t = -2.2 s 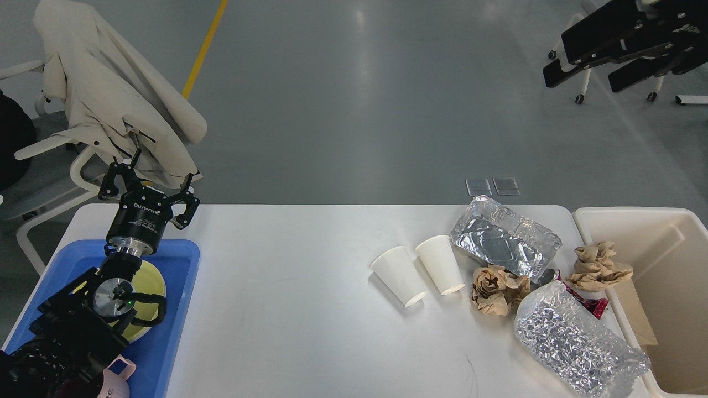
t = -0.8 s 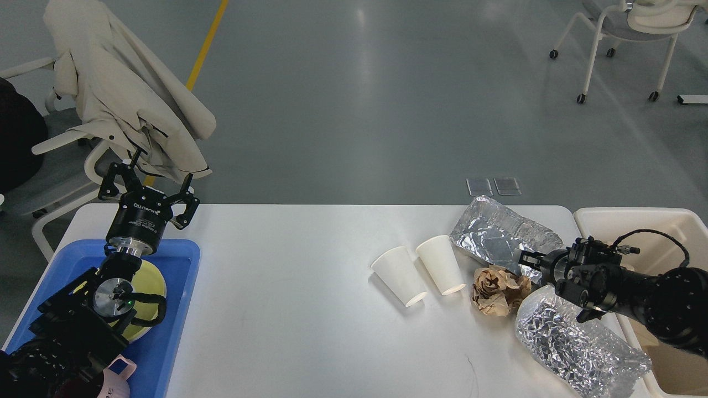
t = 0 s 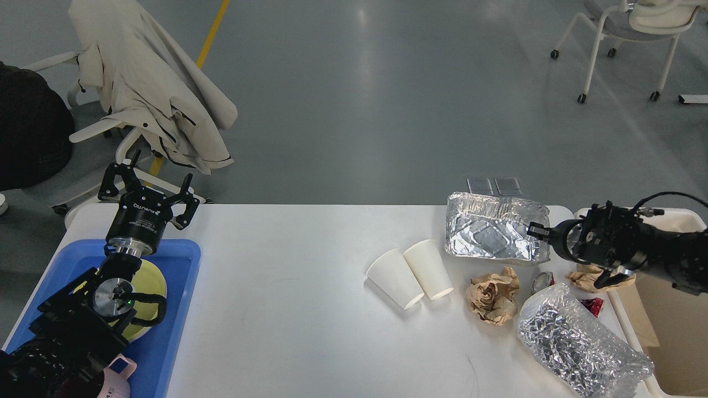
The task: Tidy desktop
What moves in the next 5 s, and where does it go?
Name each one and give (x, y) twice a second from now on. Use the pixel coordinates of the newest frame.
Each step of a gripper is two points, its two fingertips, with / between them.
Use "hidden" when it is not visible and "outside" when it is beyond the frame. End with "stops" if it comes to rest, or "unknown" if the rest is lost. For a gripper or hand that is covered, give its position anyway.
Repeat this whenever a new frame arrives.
aluminium foil tray: (497, 228) (560, 95) (611, 145) (656, 261) (672, 312) (685, 345) (686, 347) (684, 344) hidden hidden (684, 344)
crinkled foil container: (581, 342) (581, 342) (581, 342) (581, 342) (581, 342) (581, 342) (581, 342) (581, 342) (581, 342) (576, 338) (575, 316)
white paper cup: (428, 270) (438, 265) (443, 264) (446, 263) (447, 263) (447, 263) (447, 263) (447, 263) (447, 263) (446, 263) (439, 264)
crumpled brown paper: (598, 268) (598, 268) (594, 267) (587, 267) stops
robot's right gripper: (540, 244)/(540, 244) (611, 97)/(611, 97) outside outside outside (654, 216)/outside (550, 33)/(606, 44) (610, 303)/(662, 299) (585, 325)/(629, 319) (594, 331)/(594, 331) (596, 334)/(596, 334)

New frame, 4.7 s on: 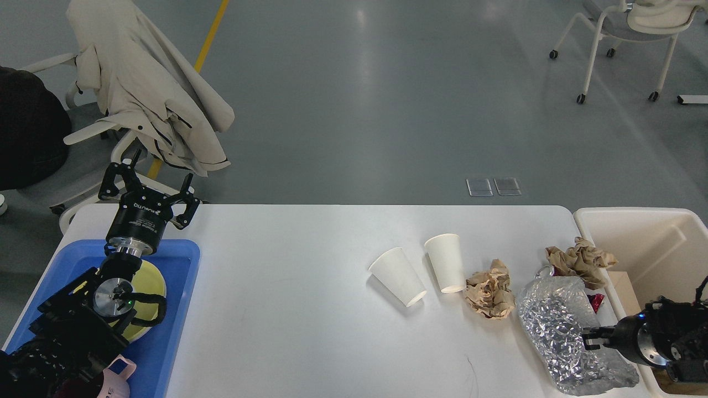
crinkled foil container: (572, 335) (579, 300) (644, 98) (701, 155) (680, 311) (675, 339) (674, 349) stops
white paper cup: (446, 263) (434, 264) (431, 265) (436, 264) (440, 263) stops
robot's right gripper: (592, 331)/(592, 331) (608, 302)/(608, 302) (706, 78)/(706, 78) outside outside outside (614, 56)/(682, 47) (471, 146)/(512, 153) (428, 234)/(465, 230) (447, 252)/(485, 248) (433, 260)/(470, 261)

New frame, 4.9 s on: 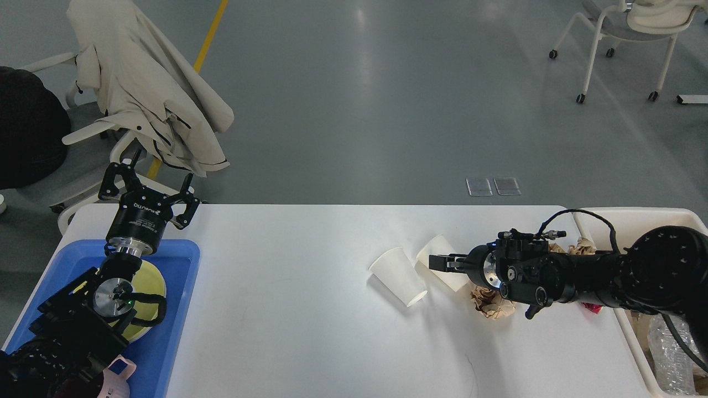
white paper cup: (444, 264) (441, 265) (452, 252) (542, 138) (663, 135) (686, 261) (660, 280) (633, 300) (624, 304) stops
robot's right gripper: (434, 257)/(472, 258) (434, 265)/(462, 268) (454, 263)/(454, 263) (549, 165)/(549, 165) (697, 108)/(697, 108) (704, 267)/(704, 267) (659, 281)/outside (600, 163)/(649, 172) (523, 147)/(575, 152) (415, 222)/(452, 215) (381, 266)/(416, 254)

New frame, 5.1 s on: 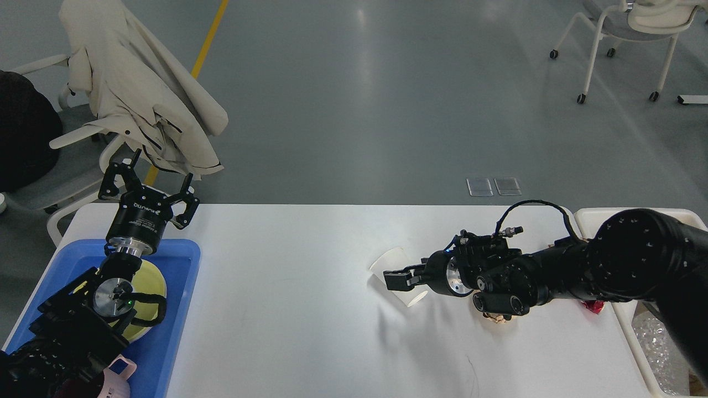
white paper cup: (398, 276) (400, 275) (410, 259) (493, 171) (596, 156) (657, 275) (674, 356) (672, 380) stops
robot's right gripper: (384, 271)/(419, 259) (395, 280)/(426, 271) (405, 282)/(405, 282) (504, 179)/(504, 179) (655, 134)/(655, 134) (701, 285)/outside (670, 318)/outside (614, 296)/(670, 299) (559, 134)/(614, 133) (567, 230)/(611, 241) (551, 257)/(593, 272)

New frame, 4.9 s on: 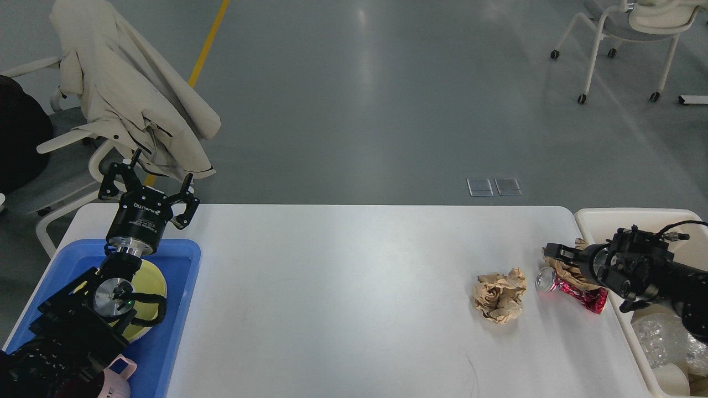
crumpled brown paper: (579, 265) (606, 216) (633, 166) (653, 116) hidden (702, 306) (680, 300) (654, 345) (647, 348) stops
robot's right gripper: (554, 254)/(596, 268) (570, 270)/(570, 270) (578, 250)/(578, 250) (659, 68)/(659, 68) outside (685, 302)/outside (669, 282)/outside (664, 183)/outside (558, 49)/(618, 46) (532, 266)/(576, 264) (490, 274)/(530, 276)

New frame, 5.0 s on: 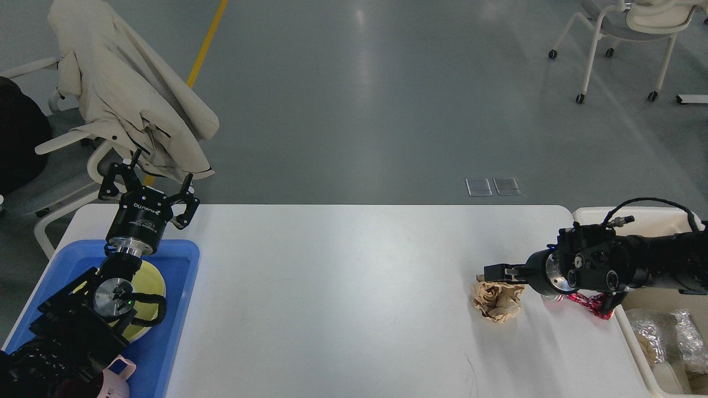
crumpled brown paper ball: (499, 295) (497, 295) (498, 290) (587, 189) (686, 103) (700, 215) (674, 256) (648, 296) (638, 322) stops
robot's right gripper: (489, 275)/(529, 277) (482, 283)/(520, 290) (491, 293)/(492, 293) (570, 205)/(570, 205) (690, 95)/(690, 95) (703, 240)/outside (675, 297)/outside (675, 263)/outside (554, 123)/(613, 116) (582, 210)/(622, 185) (557, 291)/(591, 272)

